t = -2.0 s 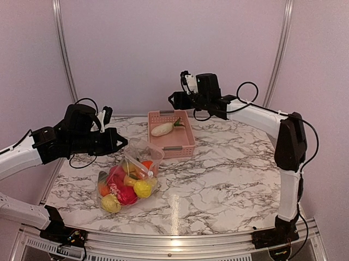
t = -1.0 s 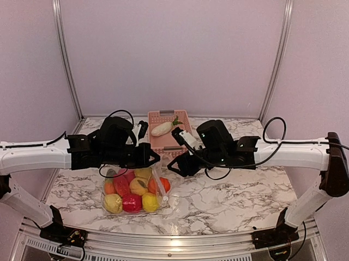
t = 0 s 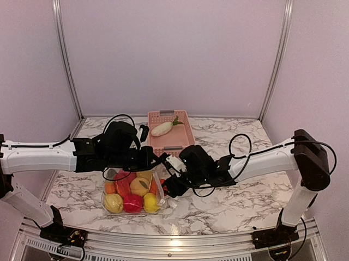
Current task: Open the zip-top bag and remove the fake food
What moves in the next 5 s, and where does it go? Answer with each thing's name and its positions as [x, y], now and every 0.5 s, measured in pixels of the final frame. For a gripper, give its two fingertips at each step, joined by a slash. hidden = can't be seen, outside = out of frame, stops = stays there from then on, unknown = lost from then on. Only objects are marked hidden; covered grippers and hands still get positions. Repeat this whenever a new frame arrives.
orange toy pumpkin: [159, 187] [157, 186] [156, 185] [159, 181] [162, 178] [159, 172] [160, 147] [169, 126] [176, 124] [179, 129] [179, 130]
robot's left gripper: [161, 161]/[161, 161] [157, 165]/[157, 165] [154, 164]/[154, 164] [150, 165]/[150, 165] [145, 167]/[145, 167] [143, 169]/[143, 169] [143, 170]/[143, 170] [144, 169]/[144, 169] [146, 167]/[146, 167] stops
robot's right gripper: [159, 190]/[168, 182] [154, 193]/[164, 184] [156, 191]/[163, 184] [159, 184]/[167, 178] [162, 182]/[171, 176] [162, 180]/[171, 174] [162, 145]/[170, 142] [170, 126]/[179, 126] [174, 125]/[182, 125] [172, 125]/[185, 125] [175, 119]/[188, 118]

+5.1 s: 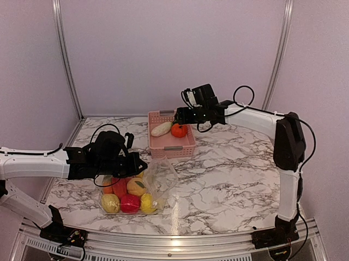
bright yellow toy pear: [147, 203] [147, 203] [147, 203] [146, 202] [148, 203] [151, 204] [152, 204] [151, 203] [151, 201] [153, 198] [152, 198]
greenish-yellow toy lemon: [139, 177] [139, 177] [140, 177] [142, 177] [144, 177] stops
robot's left gripper: [147, 166]/[147, 166] [149, 165]/[149, 165] [152, 165]/[152, 165] [159, 161]/[159, 161] [155, 163]/[162, 161] [146, 185]/[149, 185] [151, 203]/[151, 203] [146, 205]/[146, 205] [144, 208]/[144, 208] [143, 204]/[143, 204] [141, 203]/[141, 203]
robot's right gripper: [175, 118]/[188, 117] [173, 130]/[183, 128] [166, 163]/[173, 161] [158, 178]/[164, 176] [157, 187]/[163, 185] [161, 196]/[166, 193] [166, 202]/[171, 198] [161, 199]/[166, 194] [158, 203]/[163, 196] [162, 207]/[168, 200] [157, 198]/[163, 190]

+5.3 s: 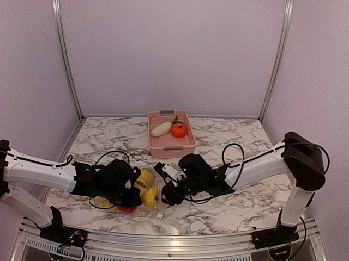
bright yellow toy pear: [152, 197] [152, 196] [153, 195] [153, 194] [153, 193] [153, 193] [153, 192] [152, 192] [154, 192] [158, 191] [163, 191]
robot's left gripper: [142, 203]/[142, 203] [148, 198]/[148, 198] [146, 203]/[146, 203] [148, 202]/[148, 202] [149, 201]/[149, 201] [146, 201]/[146, 201] [146, 202]/[146, 202] stops
robot's right gripper: [155, 198]/[161, 191] [156, 197]/[161, 191] [156, 199]/[162, 192] [155, 202]/[163, 193] [155, 202]/[161, 194] [156, 203]/[163, 194] [157, 201]/[163, 194] [158, 200]/[162, 196] [160, 199]/[164, 195] [163, 198]/[167, 194] [168, 197]/[172, 194]

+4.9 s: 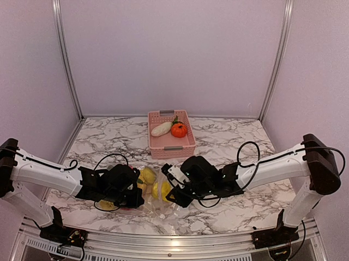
bright yellow toy pear: [162, 191] [171, 189] [181, 177] [189, 160] [173, 129] [162, 132] [159, 137] stops
robot's left gripper: [144, 202]/[144, 202] [143, 201]/[143, 201] [148, 192]/[148, 192] [148, 186]/[148, 186] [141, 172]/[141, 172] [134, 171]/[134, 171] [133, 173]/[133, 173] [130, 172]/[131, 172] [125, 181]/[129, 180] [128, 184]/[133, 183] [133, 178]/[137, 178]
robot's right gripper: [167, 198]/[171, 194] [175, 195]/[179, 191] [188, 192]/[192, 188] [194, 167]/[198, 166] [174, 134]/[179, 133] [164, 137]/[169, 136] [162, 136]/[172, 134] [174, 142]/[183, 139] [173, 179]/[180, 176] [169, 181]/[175, 178] [167, 184]/[173, 182]

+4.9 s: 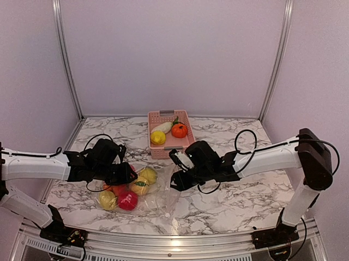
toy peach with leaf: [140, 186] [142, 186] [143, 187] [144, 187] [149, 189] [152, 190] [157, 189] [162, 187] [170, 187] [178, 185] [183, 157]
robot's left gripper: [133, 177]/[137, 176] [135, 178]/[138, 177] [131, 177]/[134, 176] [132, 182]/[133, 182] [138, 185]/[139, 185] [142, 186]/[143, 186] [145, 187]/[146, 187] [141, 186]/[141, 186] [140, 186]/[140, 186] [140, 185]/[140, 185] [141, 182]/[141, 182]
robot's right gripper: [168, 185]/[173, 182] [167, 187]/[172, 184] [165, 190]/[171, 187] [166, 191]/[171, 188] [158, 197]/[167, 188] [152, 200]/[163, 188] [150, 197]/[159, 186] [151, 195]/[161, 185] [160, 195]/[170, 185] [174, 194]/[185, 185] [175, 156]/[187, 151]

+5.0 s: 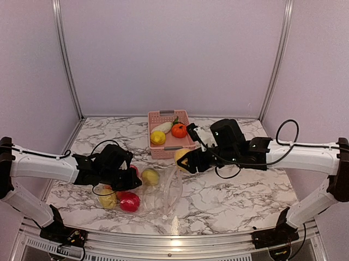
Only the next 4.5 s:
toy peach with leaf: [184, 159] [179, 139] [175, 133] [175, 140] [177, 141] [172, 145] stops
greenish-yellow toy lemon: [150, 177] [150, 177] [150, 177] [150, 177] [150, 177] [150, 177] [150, 177] [152, 179] [154, 182] [156, 187]
robot's left gripper: [141, 183]/[141, 183] [140, 179]/[141, 179] [140, 178]/[140, 178] [140, 178]/[140, 177] [141, 176]/[142, 175] [145, 167]/[146, 167] [149, 166]/[149, 166] [151, 167]/[151, 167] [150, 171]/[150, 171] [153, 176]/[153, 176]
robot's right gripper: [178, 162]/[190, 157] [172, 139]/[184, 136] [166, 134]/[177, 133] [163, 134]/[180, 131] [169, 130]/[186, 126] [176, 148]/[192, 141] [179, 179]/[194, 167] [173, 191]/[185, 180] [167, 192]/[177, 181] [165, 194]/[175, 183]

